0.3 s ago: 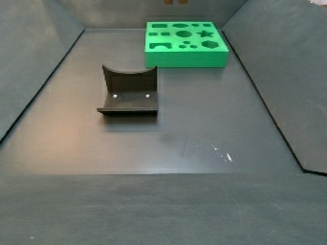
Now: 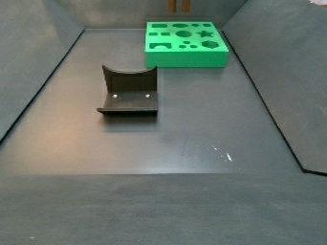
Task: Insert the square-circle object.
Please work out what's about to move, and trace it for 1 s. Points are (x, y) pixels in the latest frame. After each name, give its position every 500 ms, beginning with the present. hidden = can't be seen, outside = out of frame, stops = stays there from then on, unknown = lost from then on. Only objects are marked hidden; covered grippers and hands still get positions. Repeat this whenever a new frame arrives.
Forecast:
brown two-pronged square-circle peg: (179, 6) (185, 11) (198, 12)

